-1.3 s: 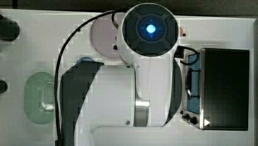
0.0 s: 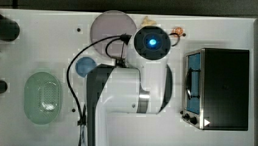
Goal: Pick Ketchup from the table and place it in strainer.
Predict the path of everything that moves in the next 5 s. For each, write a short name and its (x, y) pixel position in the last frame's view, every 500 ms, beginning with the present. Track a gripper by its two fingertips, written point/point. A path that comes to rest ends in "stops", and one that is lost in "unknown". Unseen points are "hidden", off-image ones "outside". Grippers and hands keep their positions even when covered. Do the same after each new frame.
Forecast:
red ketchup bottle: hidden (126, 79) hidden hidden (128, 78) hidden hidden (70, 84) (55, 89) (48, 94) hidden
gripper: (147, 71)/(124, 68) (140, 74)/(121, 77) (139, 73)/(121, 78) (136, 79)/(120, 84) (134, 85)/(123, 88) (135, 86)/(124, 89) (133, 80)/(118, 84) (89, 84)/(72, 87) (54, 96)/(38, 96) (47, 99)/(30, 98) (55, 96)/(35, 92)

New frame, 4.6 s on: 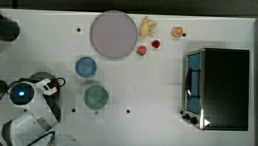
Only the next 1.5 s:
gripper: (50, 101)/(31, 98) (55, 91)/(34, 86) (75, 84)/(53, 69) (125, 94)/(108, 69)

